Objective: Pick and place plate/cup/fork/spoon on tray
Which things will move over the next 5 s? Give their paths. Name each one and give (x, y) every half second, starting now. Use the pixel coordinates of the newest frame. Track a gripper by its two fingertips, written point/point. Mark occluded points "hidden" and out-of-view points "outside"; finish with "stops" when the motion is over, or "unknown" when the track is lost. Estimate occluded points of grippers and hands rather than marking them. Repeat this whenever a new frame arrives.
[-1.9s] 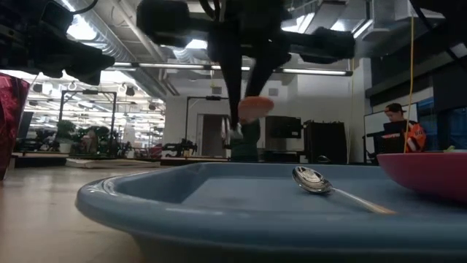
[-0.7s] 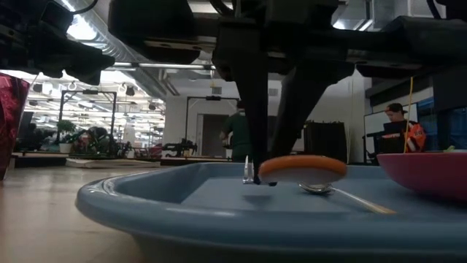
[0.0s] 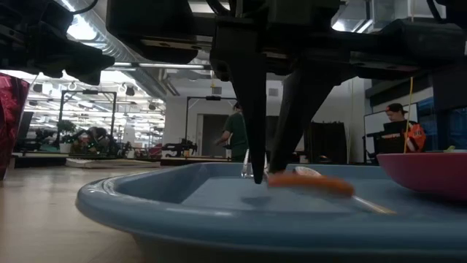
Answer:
metal fork with orange handle: (279, 180) (261, 191) stops
robot's right gripper: (269, 187)/(279, 188) (268, 186)/(279, 188) (202, 87)/(208, 89) (227, 5)/(231, 4) (224, 6)/(227, 4) (198, 44)/(202, 43) (104, 33)/(107, 33) outside outside outside outside

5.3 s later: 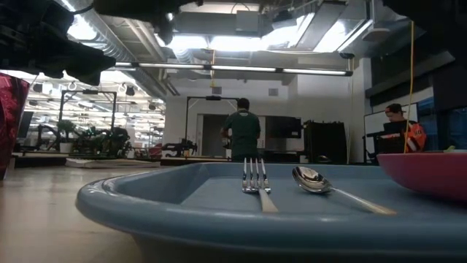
robot's left gripper: (116, 61)/(107, 57) (116, 61)/(108, 57) (121, 63)/(115, 60) (121, 63)/(115, 59) (121, 63)/(115, 59) (121, 63)/(115, 59) (121, 63)/(115, 59) (121, 63)/(115, 59) (121, 63)/(115, 59) (120, 24)/(113, 15) outside
robot's right gripper: outside outside outside (342, 39)/(341, 39) (354, 64)/(354, 65) (360, 82)/(359, 82) (373, 50)/(372, 51) (372, 56)/(371, 57) stops

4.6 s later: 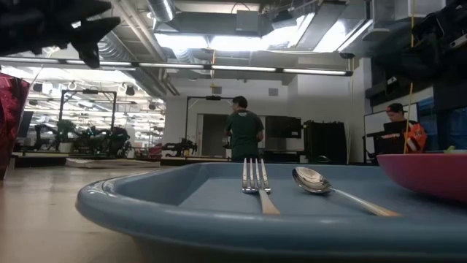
red translucent cup: (7, 123) (7, 123) (7, 123) (7, 123) (7, 123) (7, 123) (25, 101) (111, 65) (257, 55) (303, 99) (311, 119)
robot's left gripper: (119, 17)/(113, 5) outside (106, 35)/(104, 26) (23, 66)/(11, 57) (20, 85)/(5, 79) (30, 103)/(16, 101) (31, 118)/(30, 118) (161, 13)/(161, 13) (273, 48)/(273, 48) (298, 93)/(298, 93) (301, 106)/(301, 106)

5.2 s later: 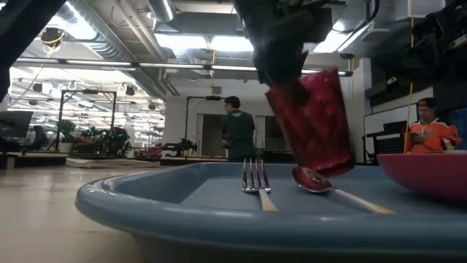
red translucent cup: (312, 123) (309, 133) stops
robot's left gripper: (302, 112)/(302, 112) (301, 115)/(302, 116) (306, 112)/(308, 113) (312, 56)/(315, 55) (227, 45)/(228, 44) (174, 48)/(171, 46) (151, 51)/(147, 45) (120, 61)/(114, 55) (110, 62)/(103, 57) stops

